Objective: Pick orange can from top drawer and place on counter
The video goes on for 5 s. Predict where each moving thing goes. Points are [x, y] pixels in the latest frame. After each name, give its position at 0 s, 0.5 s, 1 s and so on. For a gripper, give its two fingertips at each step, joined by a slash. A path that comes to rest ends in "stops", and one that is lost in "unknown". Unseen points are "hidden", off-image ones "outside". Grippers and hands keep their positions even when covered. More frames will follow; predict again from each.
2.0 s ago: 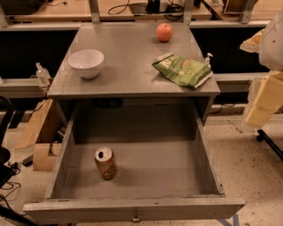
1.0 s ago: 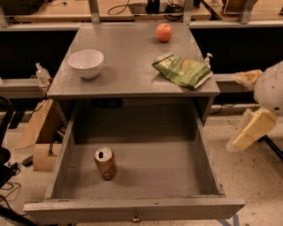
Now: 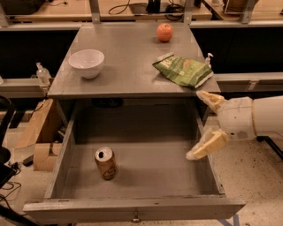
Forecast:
orange can: [106, 163] [106, 163] [106, 163] [106, 163] [106, 163] [106, 163] [106, 163] [106, 156] [107, 150] [107, 109] [107, 68]
robot gripper: [197, 93]/[187, 157] [191, 94]/[182, 157] [170, 100]/[163, 160] [144, 111]/[138, 168] [126, 122]/[120, 179] [113, 134]/[110, 184] [102, 148]/[99, 179] [103, 142]/[98, 169] [103, 136]/[97, 159] [102, 95]/[95, 118] [100, 55]/[92, 76]

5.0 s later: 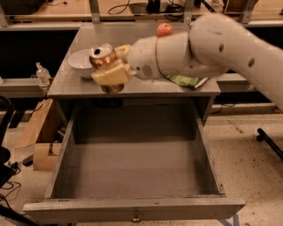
orange can: [107, 68] [102, 59] [98, 49] [97, 38] [103, 26] [109, 18] [117, 19] [114, 21] [113, 26] [113, 32] [114, 38]
robot gripper: [100, 55]/[92, 76] [96, 46]/[88, 66] [92, 37]/[84, 55] [91, 27]/[83, 43] [96, 16]/[88, 28] [102, 9]/[95, 18] [110, 11]/[104, 17] [107, 14]/[101, 20] [106, 19]/[100, 25] [106, 25]/[101, 31] [107, 31]/[102, 38]

